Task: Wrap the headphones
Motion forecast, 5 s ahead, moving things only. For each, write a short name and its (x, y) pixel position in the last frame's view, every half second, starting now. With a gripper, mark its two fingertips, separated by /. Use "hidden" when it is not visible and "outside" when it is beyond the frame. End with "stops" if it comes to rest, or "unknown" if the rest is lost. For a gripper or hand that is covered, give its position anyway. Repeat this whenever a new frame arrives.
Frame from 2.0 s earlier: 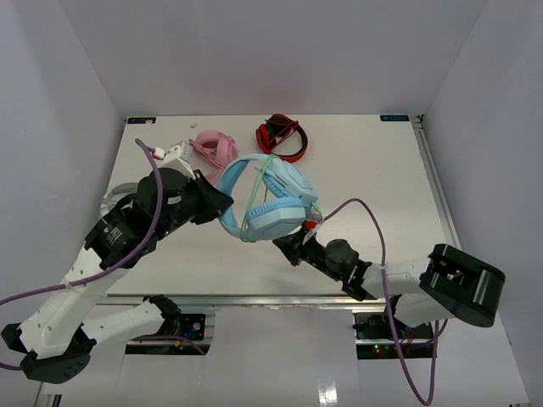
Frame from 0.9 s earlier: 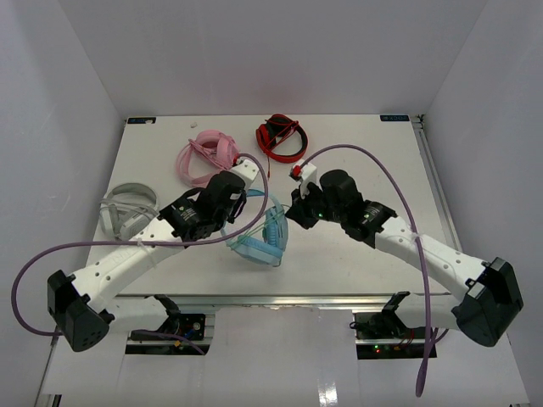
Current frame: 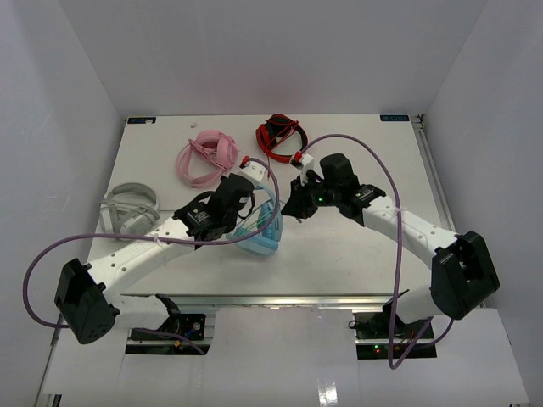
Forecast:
robot's left gripper: (224, 192)/(225, 193) (224, 195)/(225, 196) (229, 192)/(230, 192) (228, 196)/(238, 201) (229, 189)/(247, 196) (227, 179)/(248, 184) (225, 174)/(248, 175) (225, 183)/(248, 184) (234, 185)/(253, 186) (259, 197)/(275, 205) (263, 197)/(273, 203)
robot's right gripper: (281, 212)/(281, 212) (278, 212)/(279, 211) (278, 206)/(280, 206) (277, 205)/(278, 205) (275, 204)/(277, 204) (275, 203)/(277, 203) (273, 198)/(276, 198) (269, 199)/(273, 199) (262, 197)/(266, 197) stops

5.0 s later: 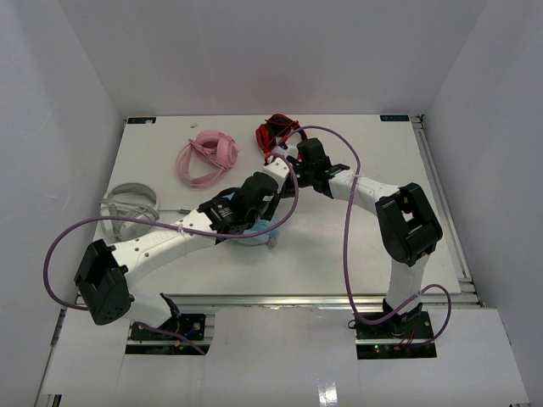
robot's left gripper: (263, 197)/(273, 203) (262, 196)/(269, 201) (264, 196)/(271, 199) (263, 199)/(269, 202) (264, 202)/(264, 202) (263, 201)/(263, 201) (260, 199)/(260, 199) (255, 200)/(255, 200) (252, 201)/(252, 201) (250, 203)/(250, 203) (248, 203)/(250, 204)
robot's right gripper: (260, 197)/(264, 197) (260, 197)/(264, 197) (260, 197)/(264, 197) (260, 197)/(264, 198) (261, 197)/(266, 198) (260, 196)/(266, 196) (258, 194)/(268, 194) (262, 197)/(268, 197) (265, 194)/(266, 194) (254, 191)/(255, 191) (249, 195)/(250, 195)

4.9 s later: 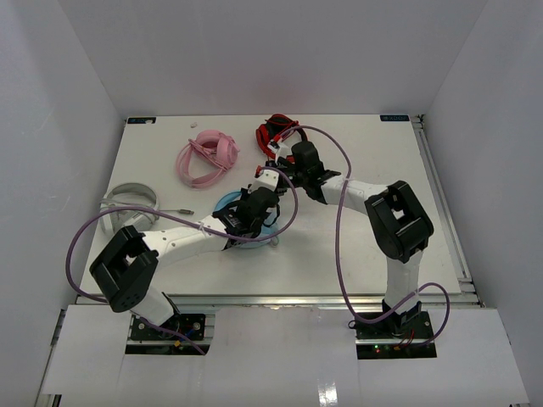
robot's left gripper: (249, 203)/(250, 203) (244, 200)/(254, 203) (230, 192)/(248, 195) (223, 195)/(243, 197) (223, 220)/(241, 222) (219, 221)/(237, 222) (218, 220)/(236, 222) (218, 222)/(235, 223) (217, 222)/(235, 223) (225, 208)/(250, 211) (214, 214)/(241, 216)
robot's right gripper: (250, 195)/(250, 194) (246, 199)/(246, 199) (246, 200)/(247, 200) (254, 190)/(257, 189) (289, 213)/(291, 213) (292, 205)/(293, 205) (290, 215)/(291, 215) (287, 203)/(288, 203) (289, 207)/(290, 207) (287, 195)/(302, 193) (306, 216)/(331, 211)

